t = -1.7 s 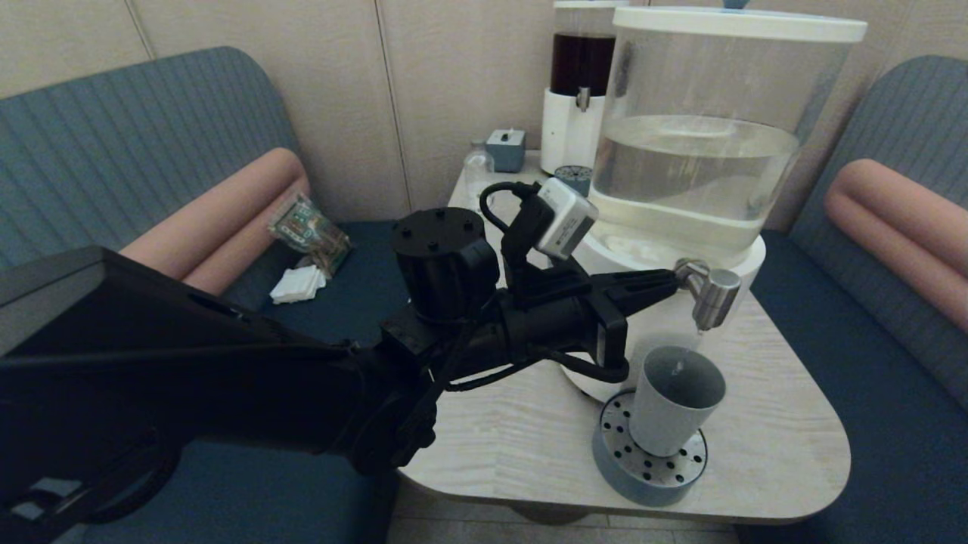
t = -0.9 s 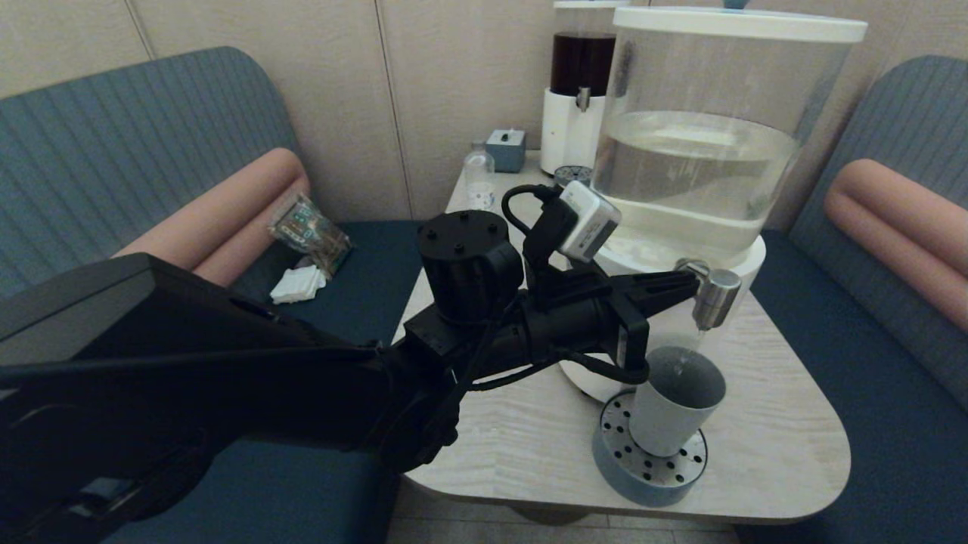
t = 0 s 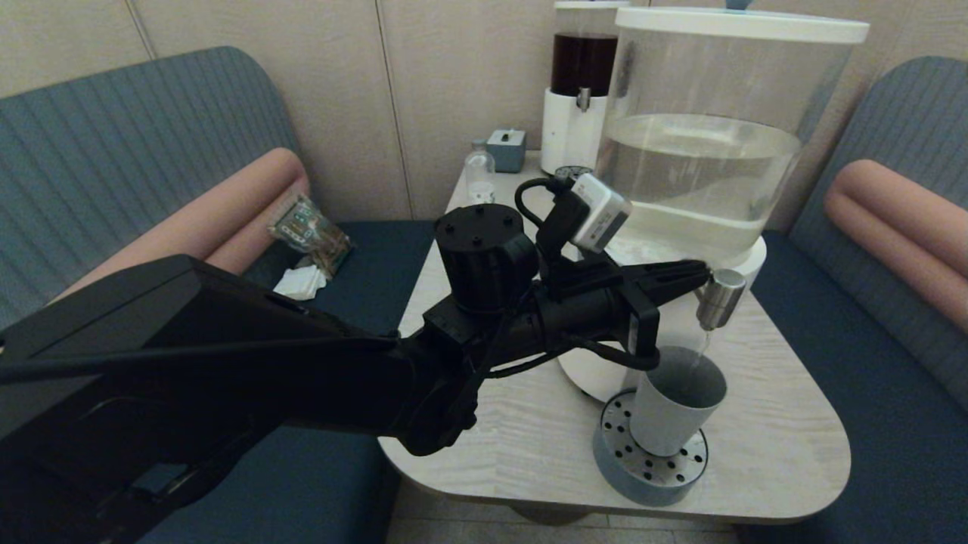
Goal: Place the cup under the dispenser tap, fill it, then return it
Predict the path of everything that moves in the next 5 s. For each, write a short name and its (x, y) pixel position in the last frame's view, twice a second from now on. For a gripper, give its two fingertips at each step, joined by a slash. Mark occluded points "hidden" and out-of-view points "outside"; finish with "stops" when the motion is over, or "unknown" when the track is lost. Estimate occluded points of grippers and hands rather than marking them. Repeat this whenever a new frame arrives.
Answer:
robot's left gripper: (699, 267)/(700, 268) (701, 268)/(702, 269) (708, 263)/(709, 264) (707, 266)/(708, 267) (694, 279)/(696, 280) (634, 275)/(635, 276) (538, 327)/(539, 329) (462, 395)/(493, 464) (518, 352)/(563, 452) (566, 356)/(612, 450) (591, 356)/(635, 444)

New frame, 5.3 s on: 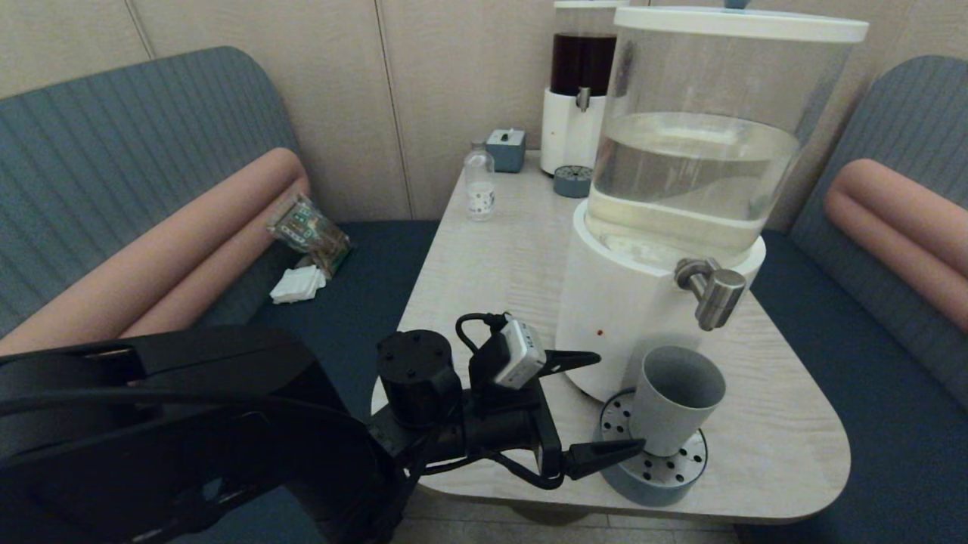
grey cup: (676, 400) (676, 400) (676, 400) (676, 400) (676, 400) (678, 403) (680, 406) (682, 409) (644, 393) (603, 375) (523, 329)
robot's left gripper: (599, 355)/(642, 439) (617, 360)/(660, 442) (637, 358)/(682, 440) (649, 367)/(693, 450) (661, 370)/(707, 453) (672, 369)/(719, 454) (678, 373)/(718, 443) (684, 381)/(714, 431) (677, 377)/(709, 430) (618, 361)/(648, 410) (530, 307)/(557, 343)

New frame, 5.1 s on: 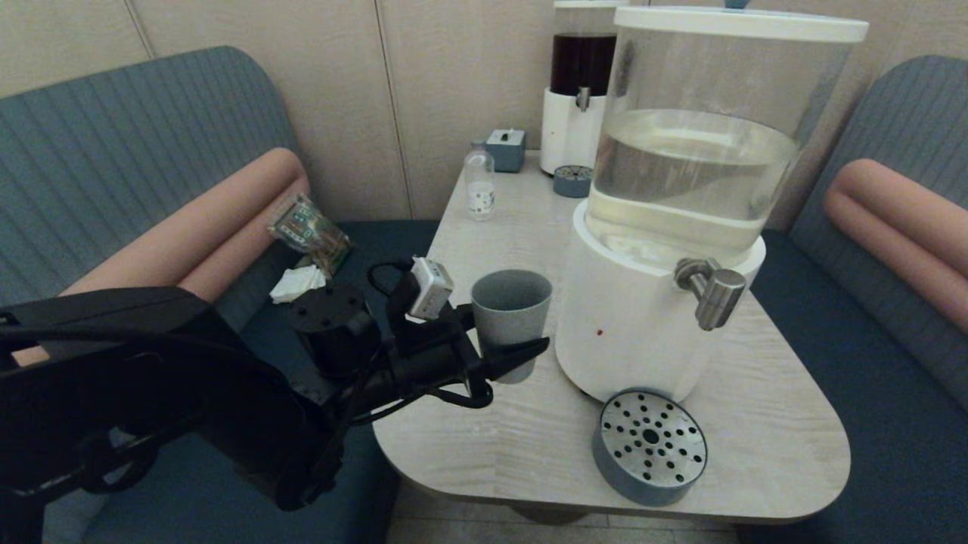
grey cup: (511, 322) (467, 291) (458, 292) (454, 296) (454, 298) stops
robot's left gripper: (519, 302)/(546, 336) (472, 273)/(496, 297) (457, 260)/(480, 281) (458, 282)/(479, 301) (456, 286)/(482, 310) (451, 288)/(482, 316) (438, 309)/(472, 341) (402, 312)/(440, 344) (329, 281)/(358, 304) (210, 227)/(212, 228) outside

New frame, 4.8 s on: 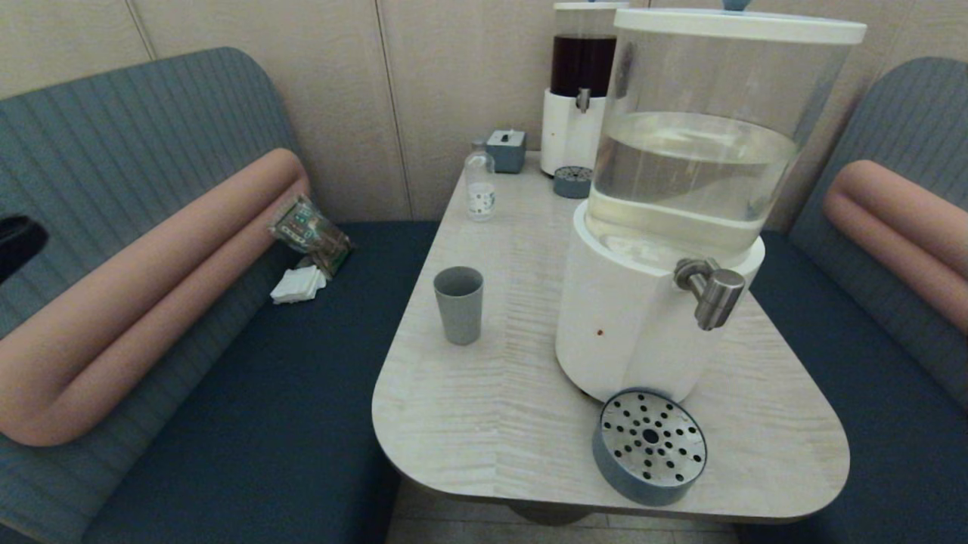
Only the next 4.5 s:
robot's left gripper: (28, 222)/(30, 223) outside outside outside outside outside outside stops

